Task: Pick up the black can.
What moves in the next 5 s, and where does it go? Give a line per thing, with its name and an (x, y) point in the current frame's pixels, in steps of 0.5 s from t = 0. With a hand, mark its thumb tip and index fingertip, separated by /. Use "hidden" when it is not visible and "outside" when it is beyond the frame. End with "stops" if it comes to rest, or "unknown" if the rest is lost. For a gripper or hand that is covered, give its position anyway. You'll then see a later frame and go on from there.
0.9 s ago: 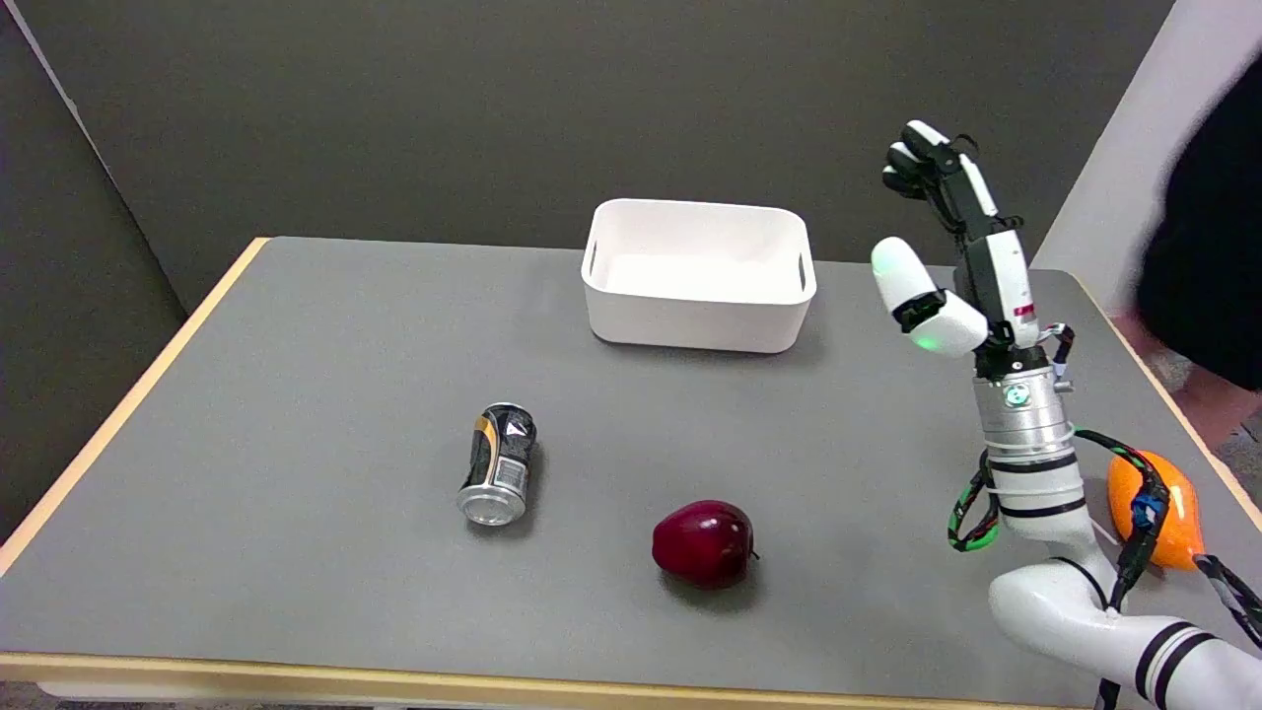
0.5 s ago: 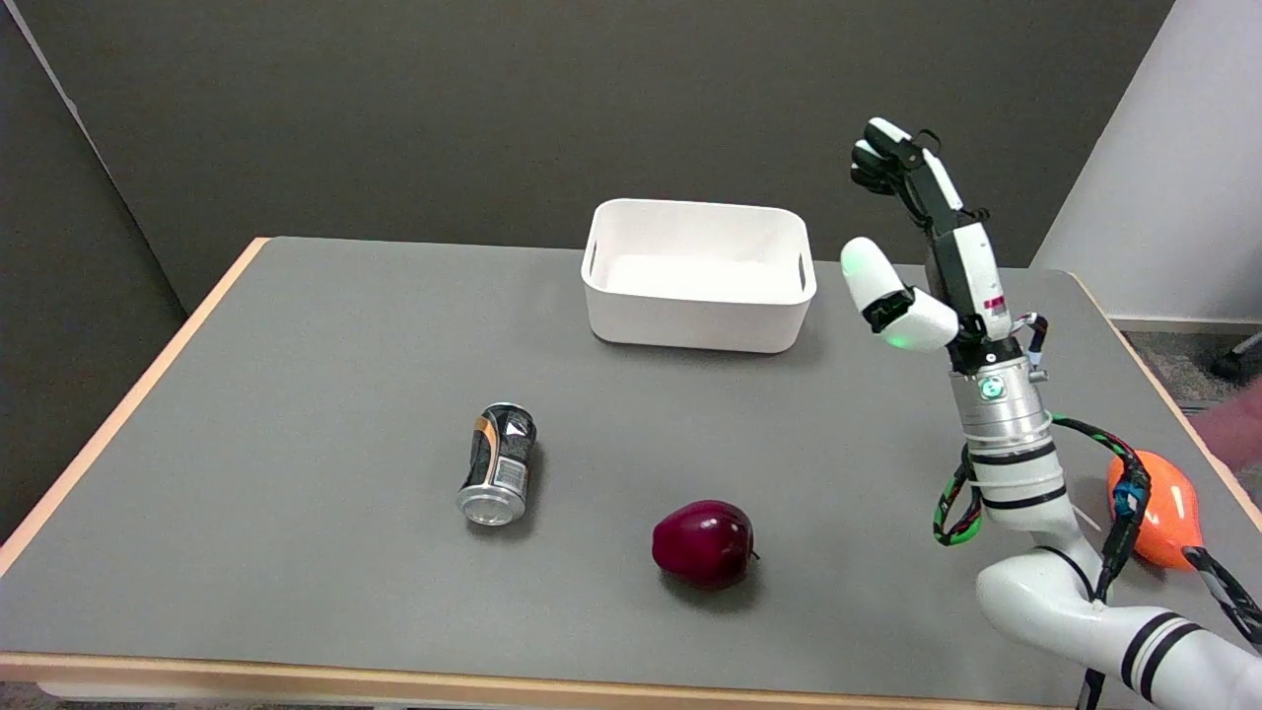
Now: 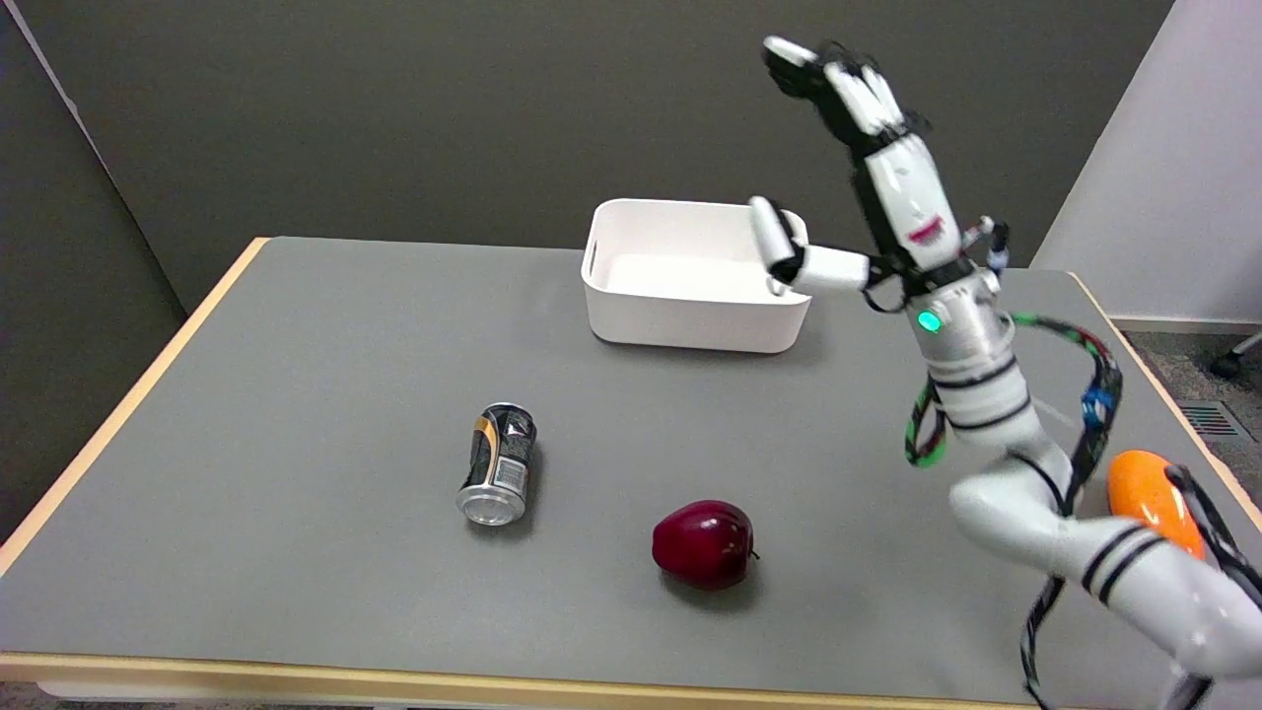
white five-fingered robot hand: (757, 203)/(769, 45) (631, 245)/(574, 73) (617, 326)/(520, 210) (612, 393)/(488, 322) (600, 430)/(470, 374) (571, 456)/(441, 400) (550, 473)/(423, 415) (537, 485)/(411, 427) (525, 495)/(404, 437) (515, 495)/(410, 442) (515, 481)/(429, 429)

